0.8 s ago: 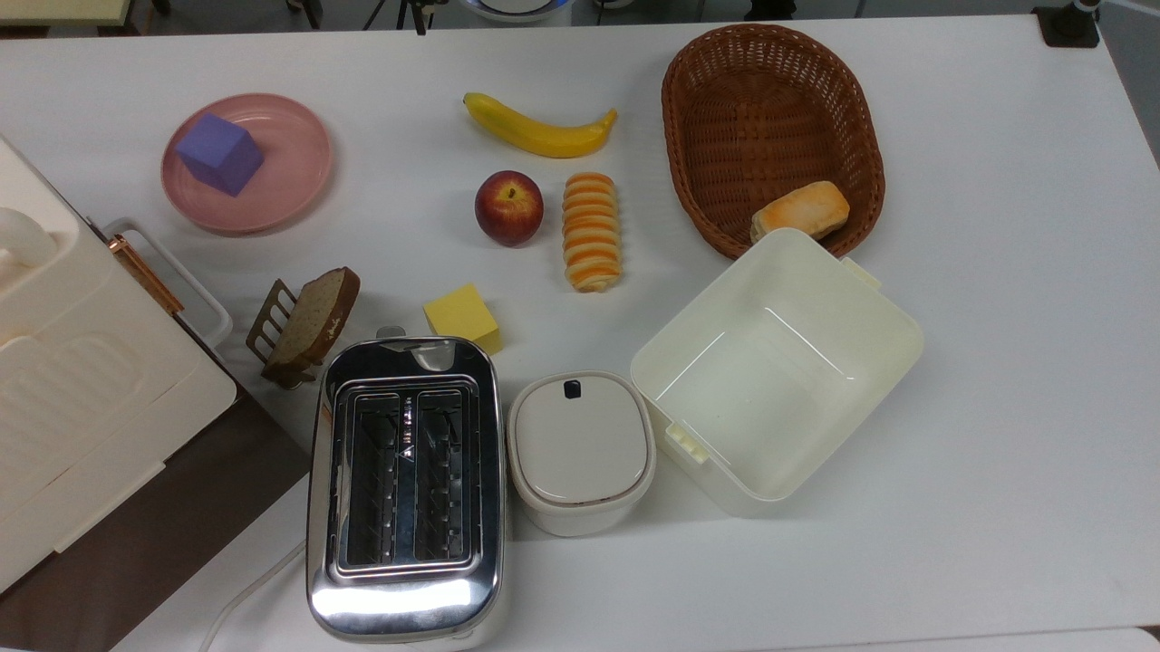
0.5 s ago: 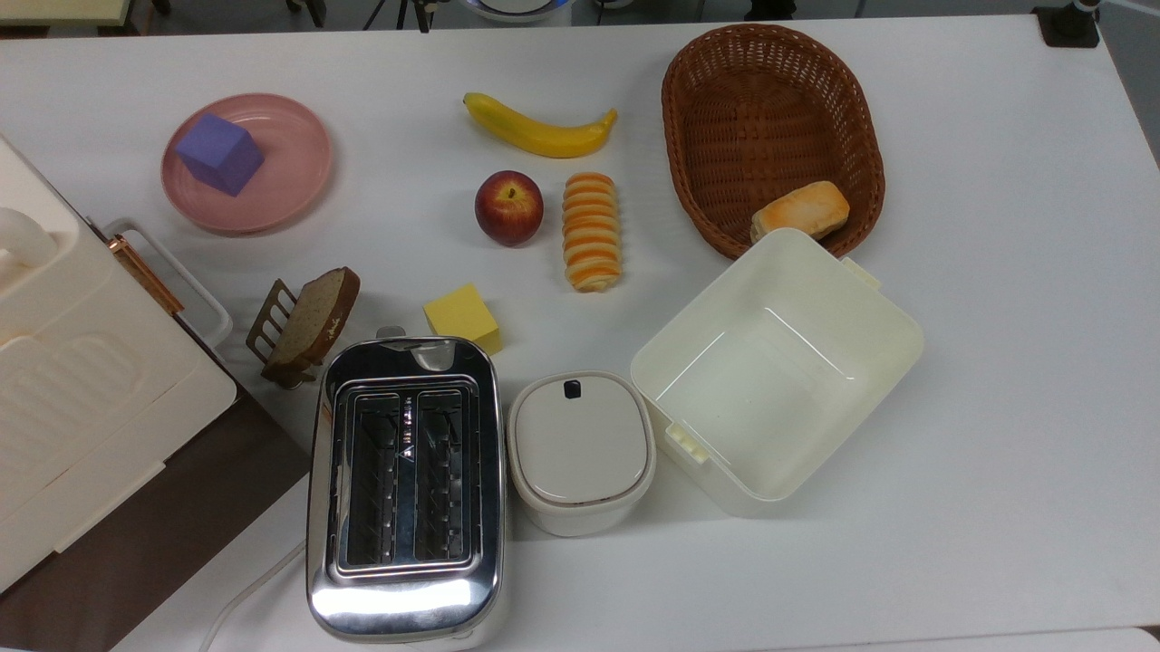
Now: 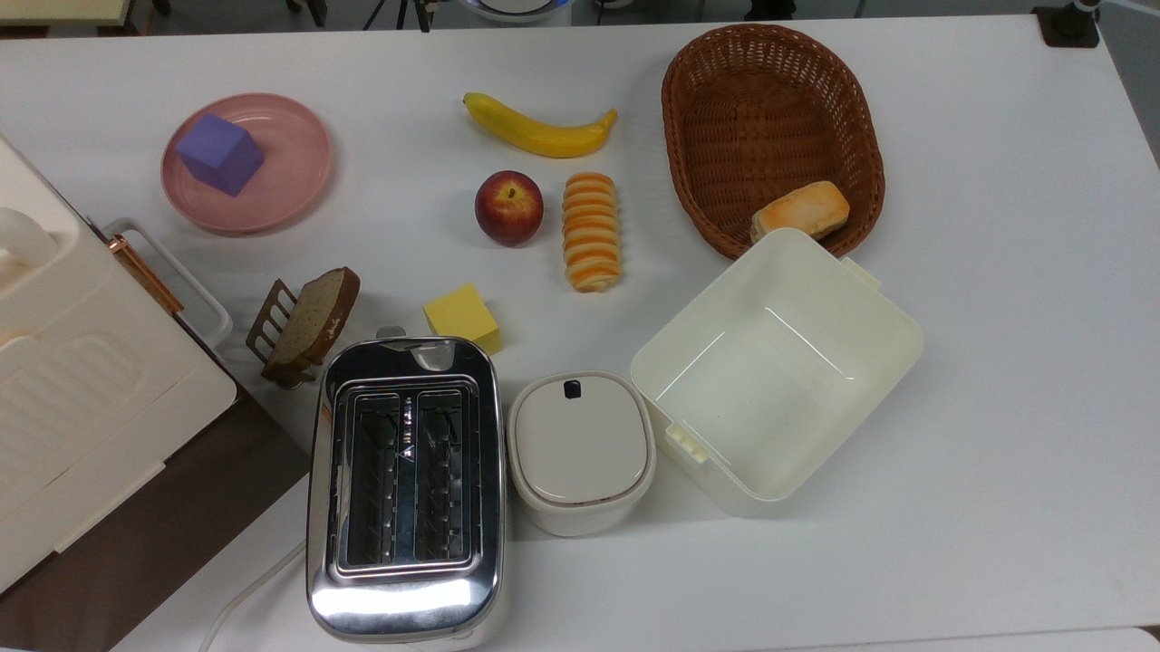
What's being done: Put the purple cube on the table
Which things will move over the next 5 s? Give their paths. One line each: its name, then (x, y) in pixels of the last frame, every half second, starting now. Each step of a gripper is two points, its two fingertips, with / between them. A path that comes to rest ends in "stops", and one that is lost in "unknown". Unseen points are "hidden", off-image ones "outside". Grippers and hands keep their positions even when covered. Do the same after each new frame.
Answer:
purple cube: (219, 156) (219, 156) (219, 156) (219, 156) (219, 156) (219, 156) (219, 156) (219, 156) (216, 156) (232, 161) (310, 187)
gripper: (325, 18)/(422, 23) (318, 15)/(412, 28) (191, 27)/(259, 71) (158, 71)/(227, 109) (165, 95)/(240, 118) (173, 102)/(239, 126) (176, 124)/(241, 149) (182, 134)/(246, 159) (197, 146)/(236, 161) (214, 150)/(255, 165) (322, 185)/(363, 202)

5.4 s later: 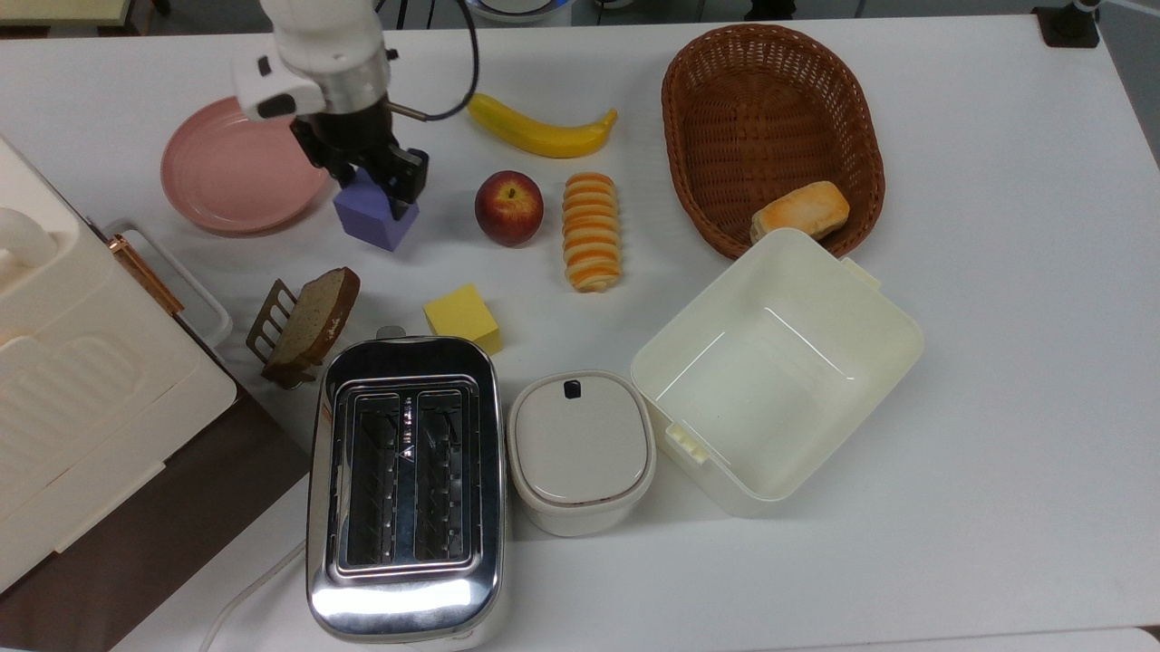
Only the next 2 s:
purple cube: (375, 208) (402, 244) stops
gripper: (355, 195)/(398, 212) (353, 201)/(424, 228) (341, 201)/(414, 228) (343, 83)/(435, 103) (395, 67)/(493, 73)

